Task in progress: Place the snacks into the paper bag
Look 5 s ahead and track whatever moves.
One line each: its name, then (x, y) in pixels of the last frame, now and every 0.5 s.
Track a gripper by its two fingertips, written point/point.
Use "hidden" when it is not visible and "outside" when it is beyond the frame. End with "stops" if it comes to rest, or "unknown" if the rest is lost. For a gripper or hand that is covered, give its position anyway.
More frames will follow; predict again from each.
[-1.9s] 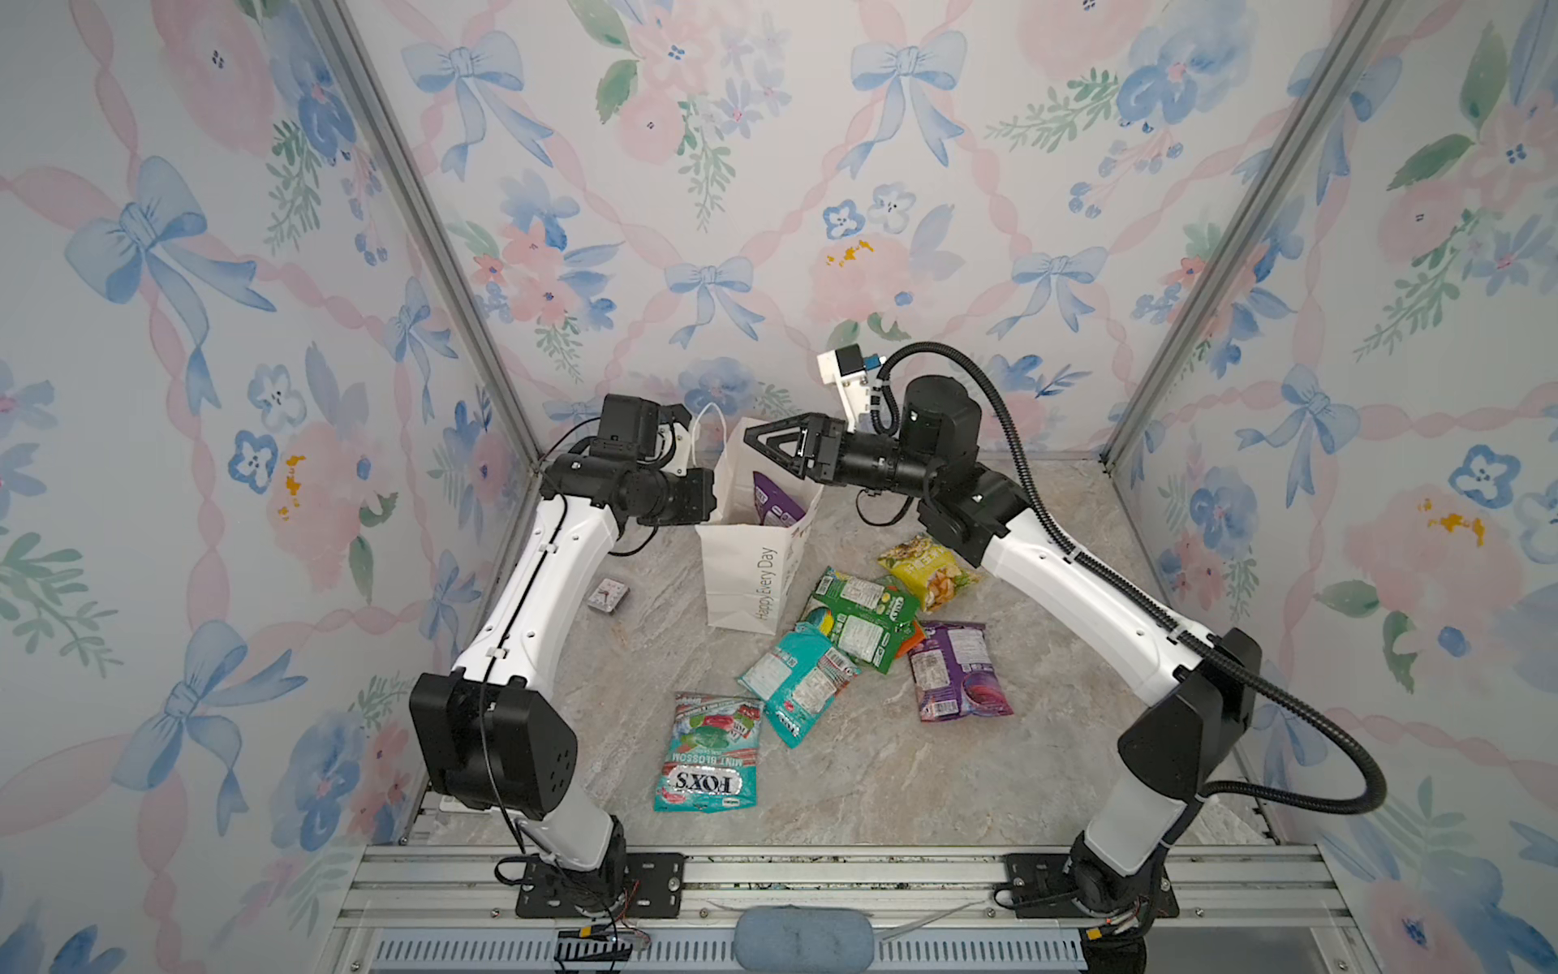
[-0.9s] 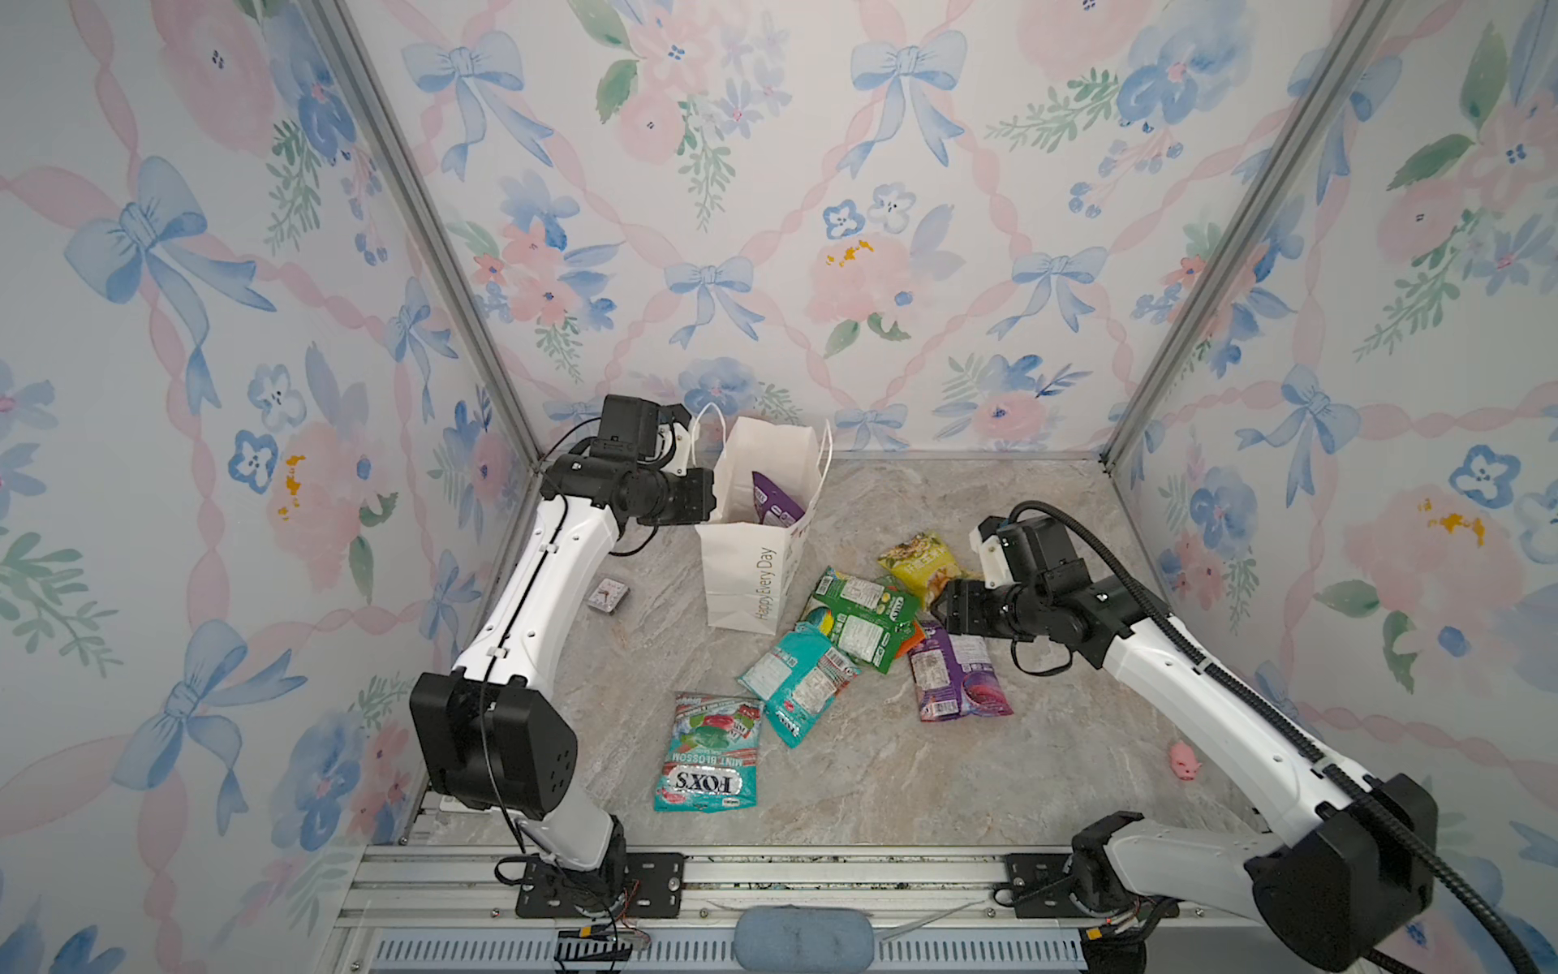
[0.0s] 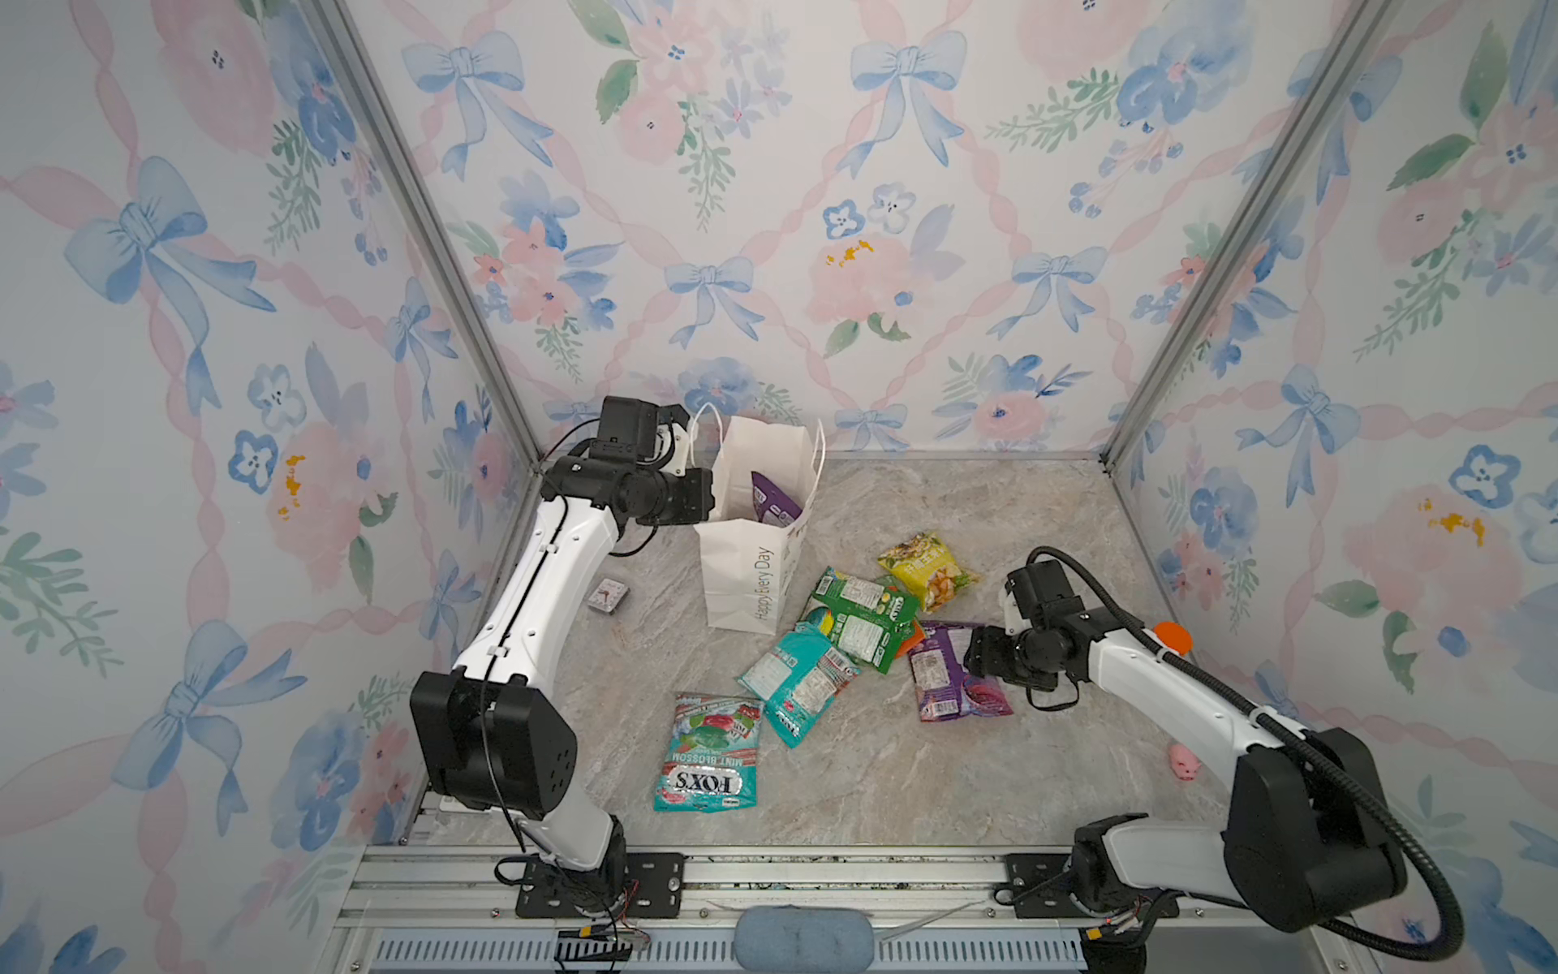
purple snack packet: (957, 670) (957, 670) (959, 670) (959, 672) (969, 668) (981, 640) (976, 609) (935, 548) (867, 509) (816, 506) (813, 497)
robot's right gripper: (965, 663)/(1009, 672) (959, 662)/(998, 670) (966, 666)/(987, 672) (977, 665)/(984, 666) (986, 659)/(989, 660) (997, 622)/(999, 622) (992, 594)/(994, 595) (952, 533)/(954, 534) (891, 499)/(892, 499) (846, 495)/(848, 495) (847, 485)/(849, 485)

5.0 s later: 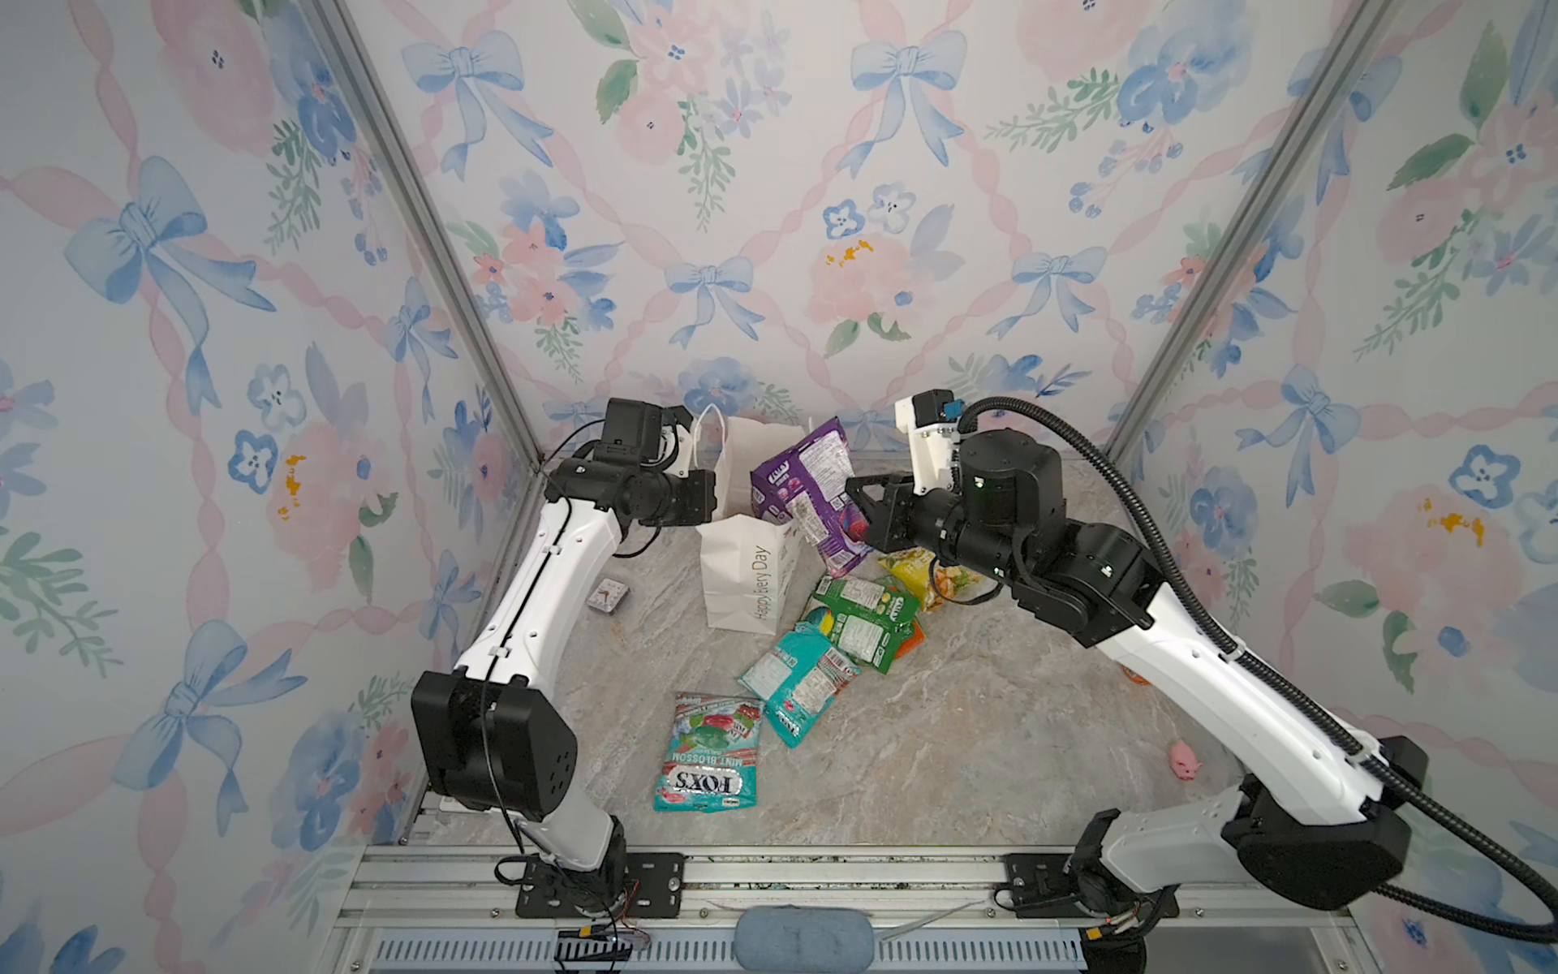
purple snack packet: (813, 497) (786, 472) (773, 444) (760, 416) (769, 421) (772, 437) (773, 450) (768, 460) (765, 478) (760, 512) (757, 519)
robot's right gripper: (847, 485)/(849, 485) (807, 462)/(808, 461) (767, 415)/(769, 415) (763, 409)/(765, 409) (776, 408)/(778, 408) (781, 426)/(783, 426) (784, 445)/(785, 445) (775, 442)/(776, 443) (763, 450)/(775, 455) (744, 431)/(786, 449) (750, 416)/(784, 431)

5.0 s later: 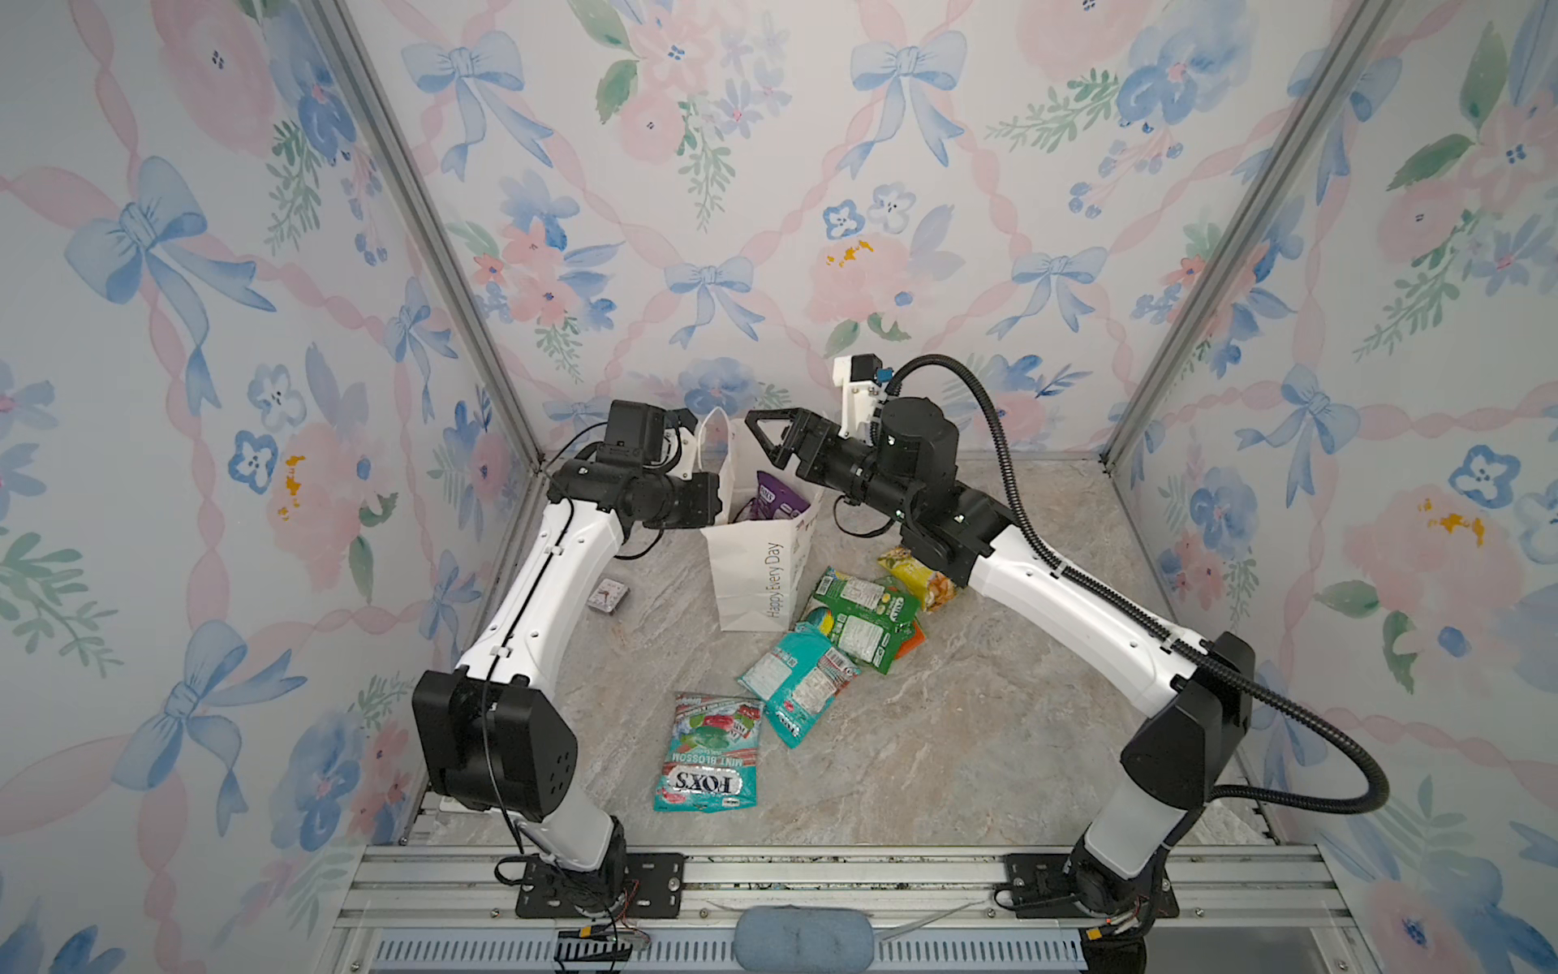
Fox's candy packet: (708, 752) (708, 752) (708, 752) (708, 752) (708, 752) (709, 752) (710, 749) (709, 731) (725, 704) (778, 668) (848, 613)
robot's right gripper: (750, 416)/(784, 431) (809, 489)/(845, 492) (778, 666)/(819, 656) (742, 721)/(779, 709) (730, 738)/(768, 726) (733, 741)/(763, 732) (739, 735)/(743, 734) (731, 720)/(734, 719) (738, 693)/(742, 692) (795, 659)/(799, 658) (876, 613)/(880, 612)

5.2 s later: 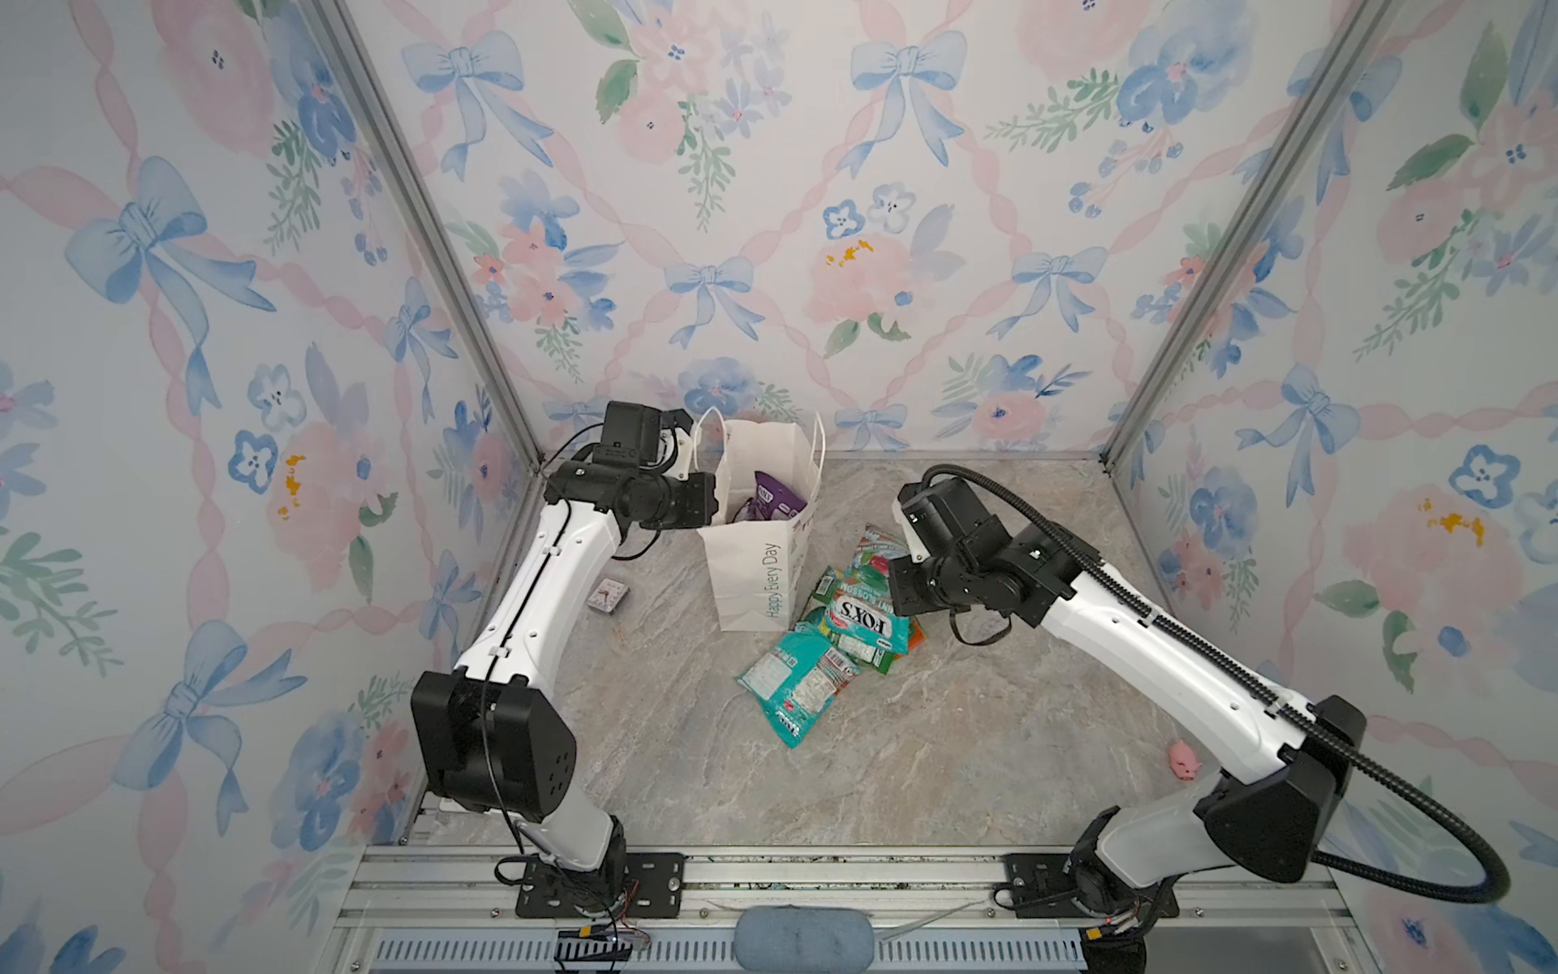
Fox's candy packet: (872, 592) (869, 545) (808, 533) (761, 488) (758, 459) (765, 448) (770, 439) (759, 444) (773, 435) (767, 461) (764, 467)
robot's right gripper: (895, 587)/(899, 586) (898, 542)/(903, 541) (838, 533)/(842, 532) (782, 479)/(786, 477) (792, 450)/(796, 448) (807, 435)/(811, 433) (790, 432)/(794, 430) (777, 435)/(780, 434) (797, 426)/(801, 424) (784, 448)/(788, 447) (783, 453)/(786, 452)

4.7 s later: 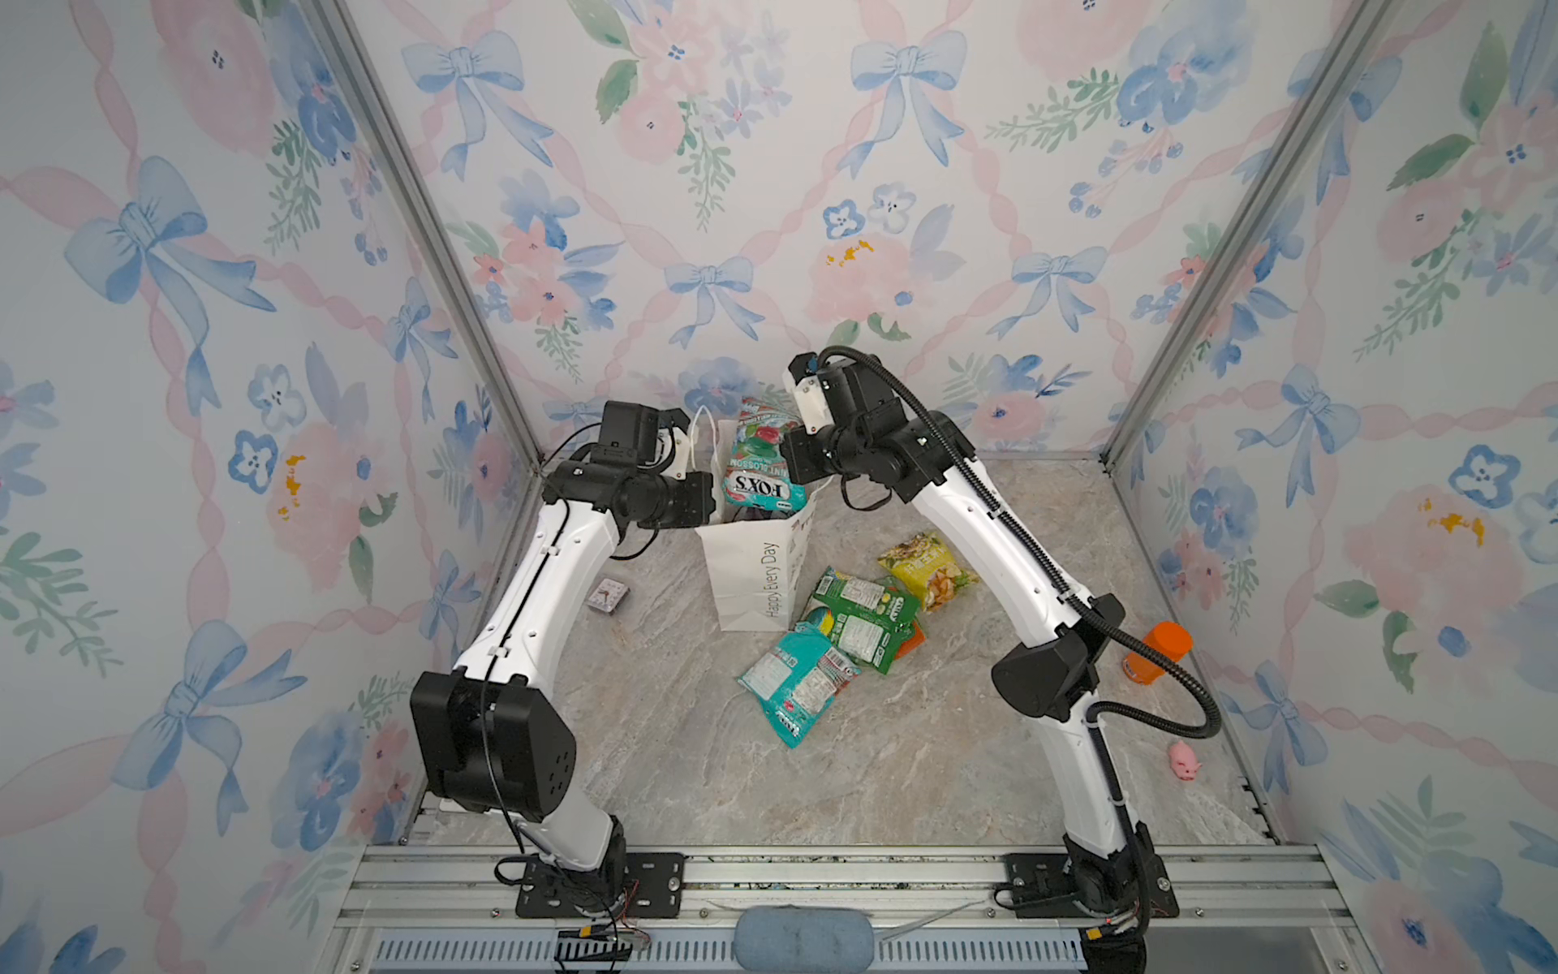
Fox's candy packet: (767, 463) (763, 470) (757, 487) (759, 503) (761, 519) stops
robot's right gripper: (784, 448)/(788, 447) (780, 462)/(784, 462) (765, 457)/(796, 451) (765, 456)/(798, 452) (756, 471)/(790, 465) (733, 457)/(766, 451) (700, 423)/(718, 425) (711, 378)/(736, 370) (848, 444)/(893, 434) (934, 563)/(973, 563) (915, 608)/(942, 613)

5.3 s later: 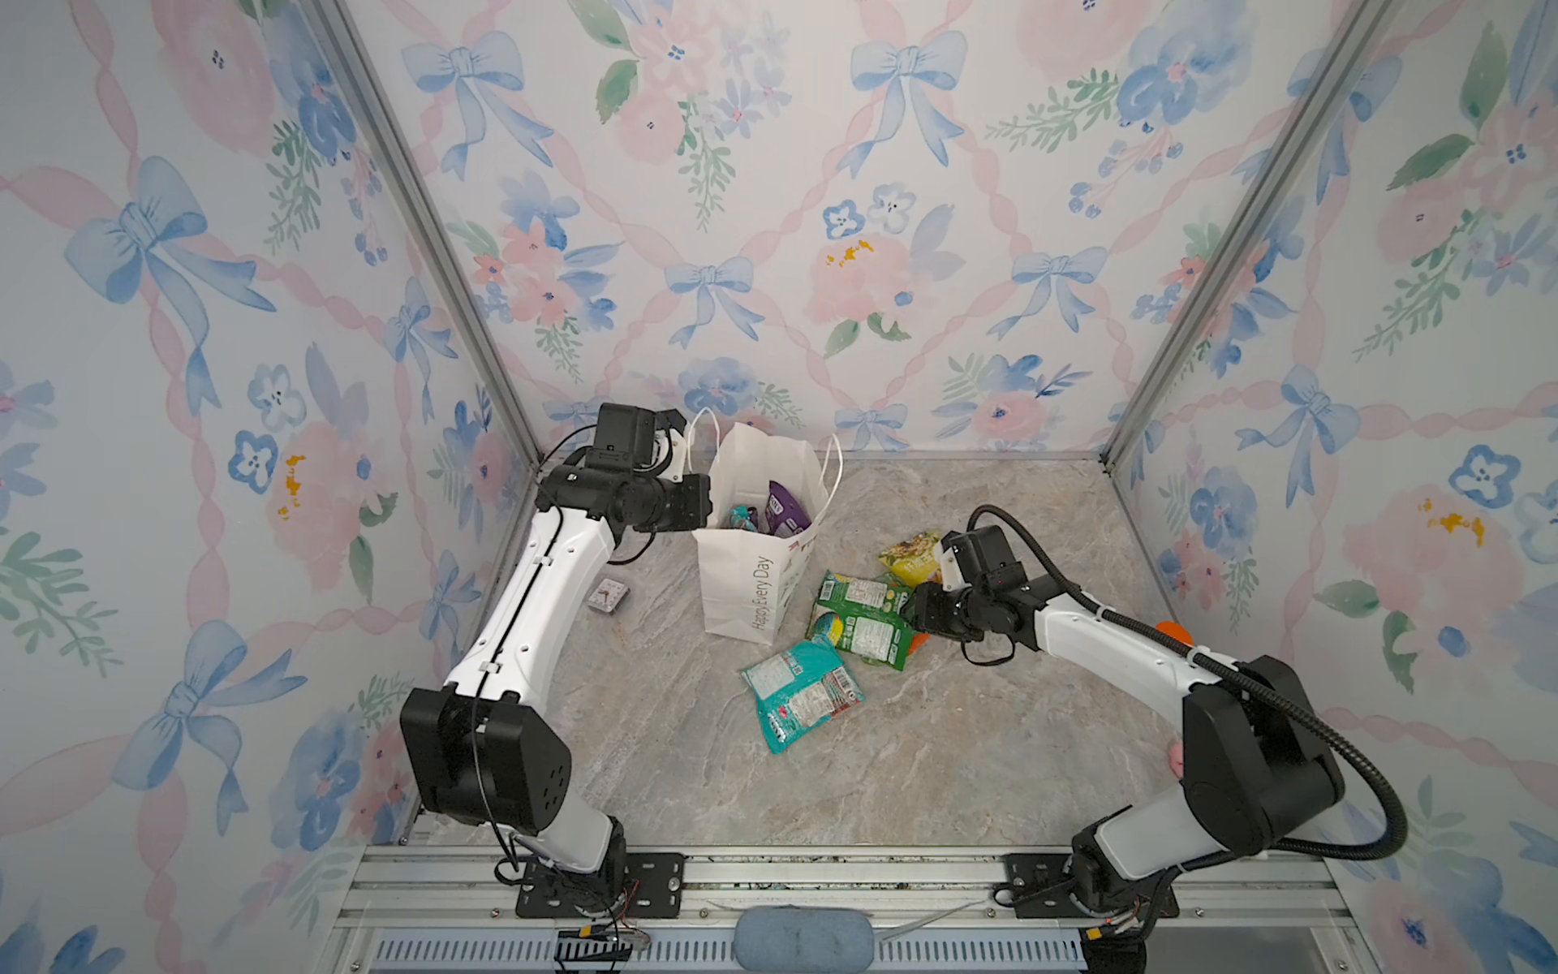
green snack packet: (867, 618) (864, 618) (857, 616) (853, 609) (871, 591) (881, 585) (859, 578) (842, 574) (806, 544) (769, 514) (745, 485)
robot's right gripper: (902, 613)/(926, 620) (895, 623)/(920, 632) (891, 618)/(902, 624) (895, 620)/(896, 621) (898, 577)/(899, 577) (885, 562)/(887, 562) (873, 564)/(874, 563) (849, 563)/(850, 563) (809, 540)/(810, 539) (764, 488)/(765, 487) (743, 453)/(745, 453)

